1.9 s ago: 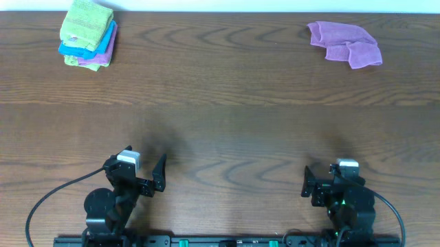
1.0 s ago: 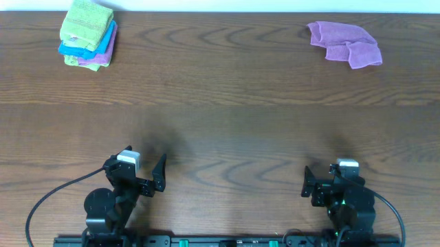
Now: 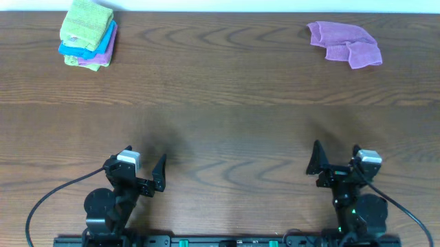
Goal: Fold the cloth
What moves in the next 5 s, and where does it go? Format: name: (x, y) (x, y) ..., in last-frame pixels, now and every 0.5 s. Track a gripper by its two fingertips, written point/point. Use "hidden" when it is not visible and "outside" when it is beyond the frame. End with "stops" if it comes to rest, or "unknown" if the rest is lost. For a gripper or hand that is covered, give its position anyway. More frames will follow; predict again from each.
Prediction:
purple cloth: (346, 44) (346, 44) (346, 44) (346, 44) (346, 44) (344, 45) (342, 46) (294, 57) (229, 100) (205, 120) (257, 121)
robot's right gripper: (317, 141)/(353, 146) (315, 134)/(350, 134) (316, 82)/(346, 91) (341, 39)/(370, 52) (344, 46)/(372, 58) (345, 47)/(370, 54) (355, 56)/(355, 56) (286, 61)/(286, 61) (228, 80)/(228, 80) (252, 83)/(253, 83) (273, 86)/(309, 82)

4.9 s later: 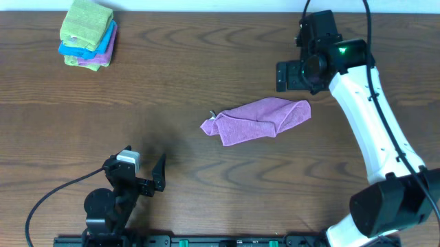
purple cloth: (257, 121) (257, 121) (257, 121) (257, 121) (253, 116) (250, 111) (250, 107) (250, 103) (252, 100) (257, 99) (262, 99)
robot's right gripper: (280, 82)/(316, 81) (251, 126)/(276, 111) (265, 130)/(266, 129) (257, 133)/(269, 122) (260, 124)/(260, 124) (256, 54)/(288, 44) (259, 64)/(291, 54) (271, 64)/(304, 60) (240, 115)/(240, 115) (234, 130)/(234, 130) (253, 140)/(253, 140)

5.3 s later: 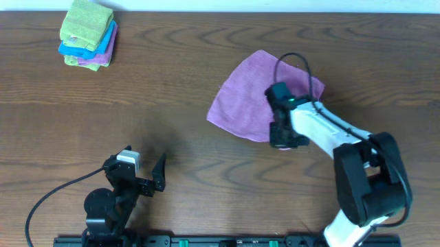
purple cloth: (265, 98) (269, 104) (269, 104) (269, 104) (269, 104) (269, 104) (269, 104) (269, 104) (269, 105) (248, 117) (244, 122)
robot's left gripper: (132, 148)/(164, 155) (132, 148)/(164, 155) (132, 148)/(165, 155) (164, 152)/(184, 164) (172, 146)/(189, 157) (198, 126)/(222, 137) (214, 104)/(214, 104) (218, 111)/(219, 112) (218, 123)/(218, 123) (189, 142)/(190, 142) (199, 157)/(199, 157)
robot's right gripper: (288, 144)/(288, 144) (291, 146)/(291, 146) (272, 153)/(307, 149) (266, 209)/(288, 182) (282, 182)/(313, 163) (318, 177)/(360, 173) (331, 179)/(353, 178) (331, 179)/(353, 178) (330, 179)/(354, 178) (337, 174)/(361, 174) (333, 159)/(357, 160)

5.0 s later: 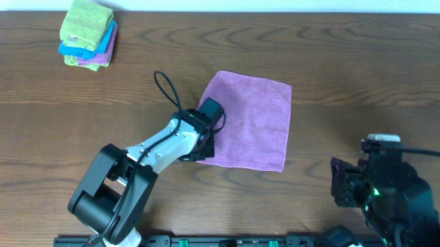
robot's left gripper: (198, 156)/(198, 156) (202, 158)/(204, 158) (188, 110)/(207, 107) (200, 105)/(215, 100) (207, 96)/(218, 89) (220, 84)/(226, 79) (224, 73)/(227, 70) (214, 80)/(218, 77) (208, 63)/(219, 61) (206, 78)/(219, 76) (216, 85)/(229, 81)
robot's right gripper: (333, 160)/(357, 161) (329, 156)/(363, 158) (326, 154)/(359, 156) (312, 159)/(344, 156) (310, 158)/(341, 155) (307, 154)/(339, 151) (313, 149)/(320, 148) (310, 136)/(310, 136) stops

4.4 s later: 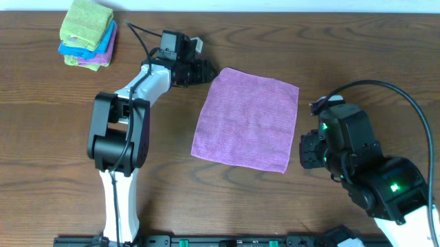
purple cloth: (247, 121) (247, 120) (248, 119) (248, 119) (248, 119) (248, 119) (248, 119) (250, 127) (235, 128) (217, 115) (219, 118)
robot's left gripper: (204, 76)/(217, 74) (215, 84)/(228, 81) (228, 63)/(238, 60) (233, 72)/(234, 72) (236, 80)/(236, 80) (226, 74)/(226, 74) (226, 82)/(226, 83) (230, 108)/(231, 108) (194, 101)/(194, 101) (180, 91)/(181, 91) (179, 94)/(180, 94)
robot's right gripper: (309, 135)/(309, 135) (309, 134)/(309, 134) (307, 134)/(307, 134) (314, 134)/(314, 134) (331, 130)/(331, 130) (329, 132)/(329, 132) (328, 132)/(328, 132) (327, 132)/(327, 132) (327, 133)/(327, 133) (325, 131)/(325, 131) (323, 127)/(323, 127)

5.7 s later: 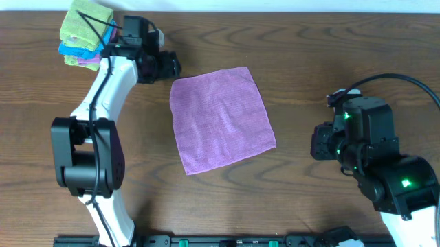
purple cloth: (220, 119) (220, 119) (220, 121) (220, 121) (220, 121) (220, 121) (220, 121) (220, 121) (220, 123) (220, 126) (221, 128)
robot's left gripper: (161, 72)/(181, 68) (179, 75)/(198, 72) (181, 88)/(198, 84) (172, 98)/(185, 93) (179, 104)/(188, 99) (175, 88)/(185, 85) (160, 85)/(176, 84) (173, 78)/(190, 78) (181, 84)/(199, 84) (168, 100)/(182, 95) (168, 114)/(178, 110)
robot's right gripper: (320, 128)/(320, 128) (318, 129)/(318, 129) (317, 129)/(317, 129) (316, 129)/(316, 129) (316, 130)/(316, 130) (316, 131)/(316, 131) (316, 132)/(316, 132) (315, 133)/(315, 133) (314, 133)/(314, 133) (313, 135)/(313, 135) (311, 136)/(311, 136)

